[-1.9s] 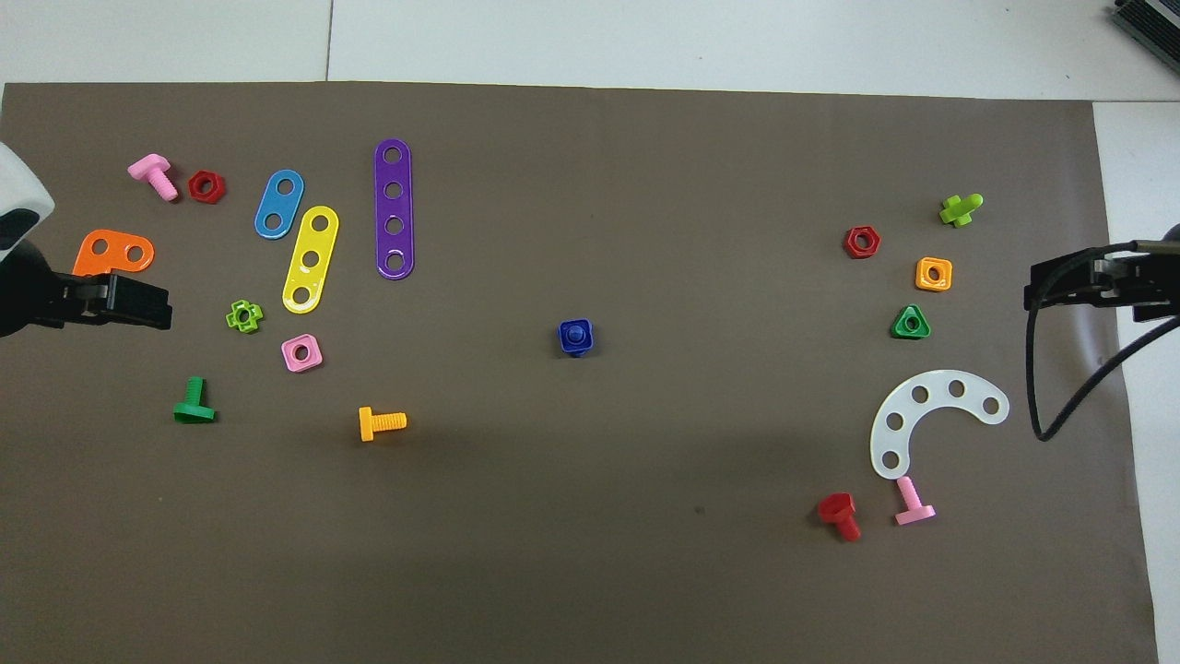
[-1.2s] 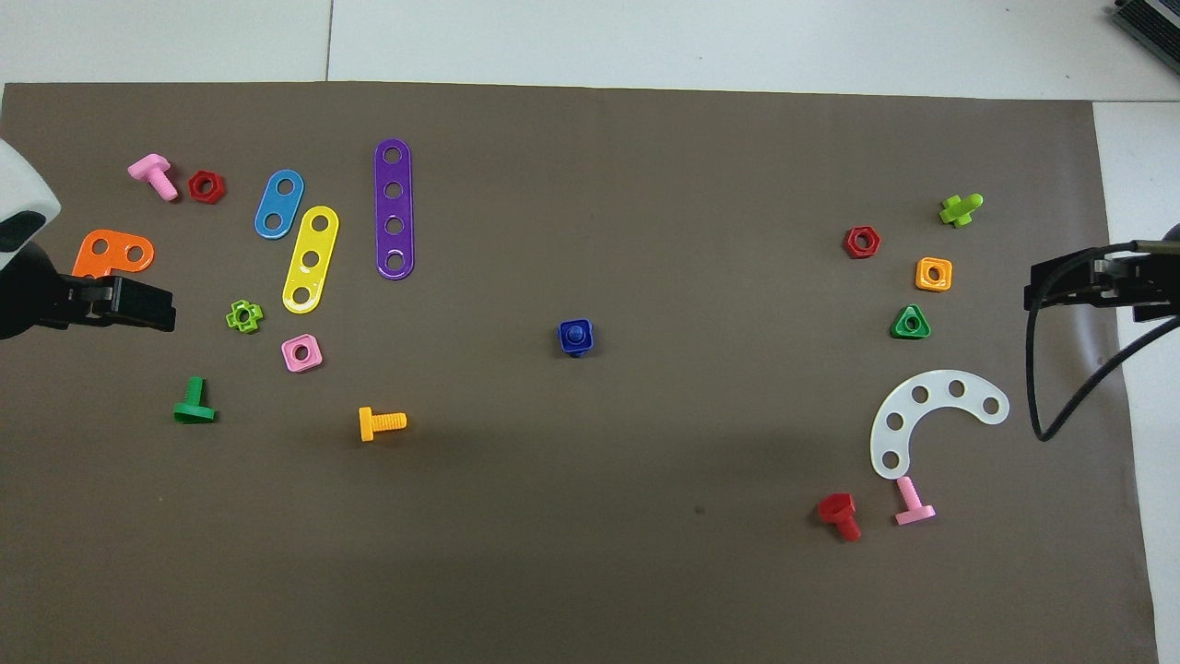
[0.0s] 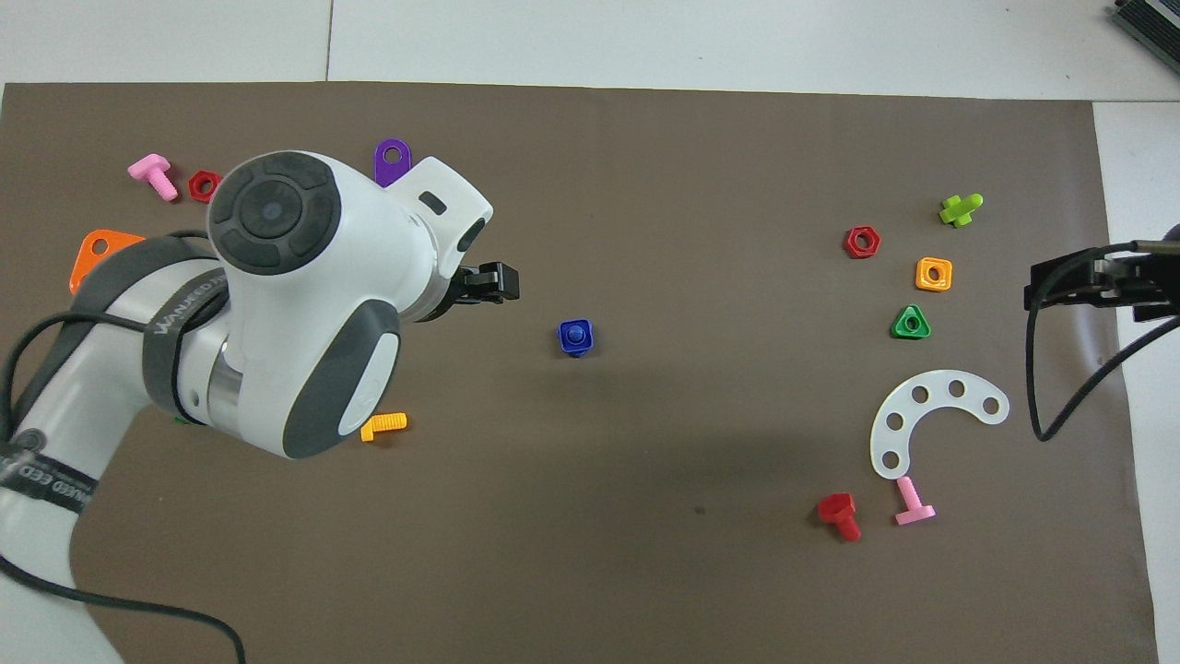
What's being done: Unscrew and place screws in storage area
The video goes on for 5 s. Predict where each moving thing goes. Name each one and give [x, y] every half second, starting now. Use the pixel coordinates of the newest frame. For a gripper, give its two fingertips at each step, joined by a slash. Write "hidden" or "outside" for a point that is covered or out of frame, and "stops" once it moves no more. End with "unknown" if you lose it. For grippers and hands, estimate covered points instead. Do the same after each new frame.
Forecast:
blue square nut: [575, 336] [575, 336] [575, 336] hidden hidden hidden hidden hidden hidden hidden [439, 291]
robot's left gripper: [494, 290]/[414, 297] [594, 300]/[528, 307] [602, 309]/[542, 313] [603, 327]/[548, 328] [599, 326]/[549, 327] [594, 326]/[552, 327] [590, 326]/[553, 328] [586, 327]/[554, 328] [584, 329]/[550, 330] [543, 282]/[508, 286] [447, 280]/[413, 279]

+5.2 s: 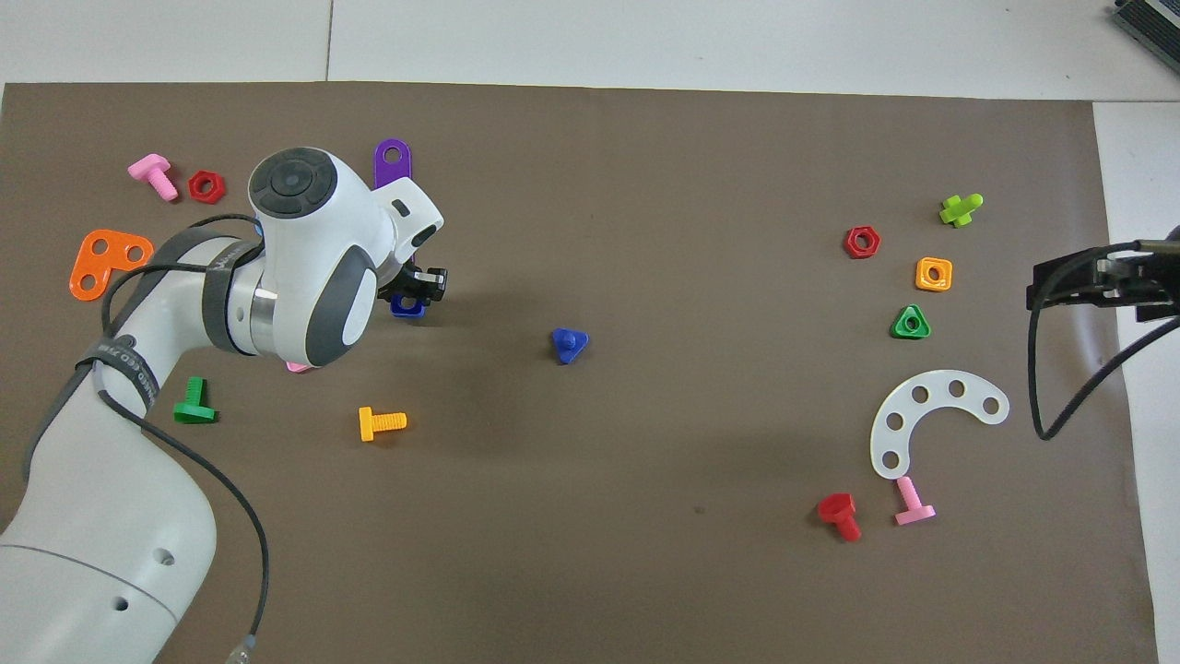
blue square nut: [407, 303] [367, 321] stops
blue screw: [570, 343] [570, 343] [570, 343] [570, 343] hidden hidden hidden hidden hidden [824, 271] [857, 308]
robot's left gripper: [423, 295]/[391, 293] [384, 310]/[340, 303] [352, 282]/[284, 276] [205, 293]/[124, 292] [144, 333]/[46, 337] [146, 336]/[43, 343] [152, 346]/[51, 354] [142, 334]/[40, 344] [132, 325]/[29, 335] [136, 294]/[34, 303] [132, 300]/[29, 309]
robot's right gripper: [1139, 310]/[1035, 299] [1128, 303]/[1027, 291] [897, 295]/[810, 286] [643, 325]/[573, 316] [597, 325]/[539, 324] [585, 333]/[548, 333] [586, 340]/[557, 339] [578, 339]/[565, 339] [631, 300]/[617, 299] [837, 262]/[822, 262] [870, 303]/[857, 302]

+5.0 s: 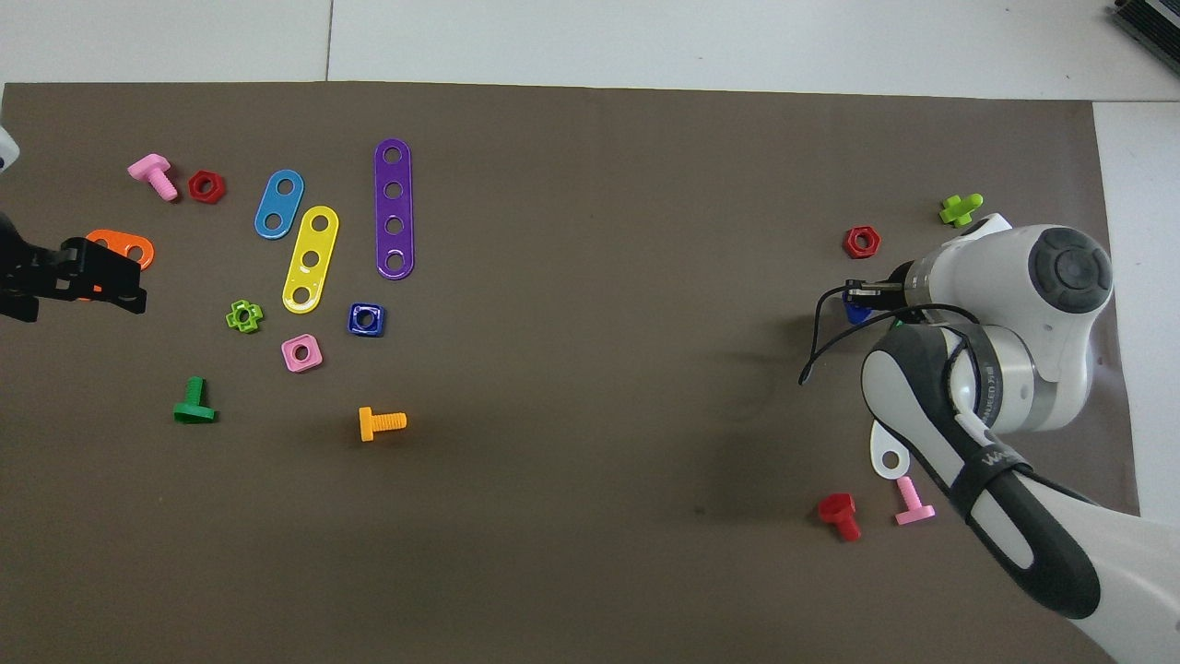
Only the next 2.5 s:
robot's left gripper: [132, 300]/[29, 309] [137, 293]/[35, 301] [141, 291]/[42, 289] stops
robot's right gripper: [870, 302]/[857, 301] [880, 313]/[855, 310] [953, 275]/[884, 265] [1088, 303]/[999, 288] [1117, 320]/[1019, 304] [1141, 327]/[1037, 311]

